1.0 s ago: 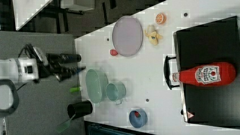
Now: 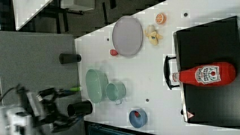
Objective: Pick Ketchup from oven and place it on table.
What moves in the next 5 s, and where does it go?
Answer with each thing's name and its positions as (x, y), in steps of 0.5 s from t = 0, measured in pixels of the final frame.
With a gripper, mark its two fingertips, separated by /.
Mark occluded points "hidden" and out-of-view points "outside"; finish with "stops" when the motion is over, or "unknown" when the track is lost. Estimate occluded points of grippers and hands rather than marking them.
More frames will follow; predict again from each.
red plush ketchup bottle: (206, 75) (206, 75) (206, 75) (206, 75) (206, 75) (197, 71) (185, 67) (158, 68) (120, 72) (96, 76) (125, 77)
black robot gripper: (77, 91)/(83, 116) (135, 86)/(142, 111) (169, 72)/(173, 99) (193, 64)/(194, 91) (203, 63)/(202, 89) (194, 61)/(195, 84) (182, 58)/(185, 78) (154, 60)/(158, 77) (115, 66)/(121, 78) (92, 71)/(98, 80) (117, 72)/(124, 81)

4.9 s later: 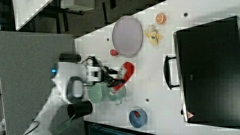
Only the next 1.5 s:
red plush ketchup bottle: (123, 76) (131, 78) (139, 80) (146, 81)
black robot gripper: (119, 72)/(125, 81) (113, 69)/(120, 80) (107, 66)/(115, 78) (102, 63)/(110, 76)

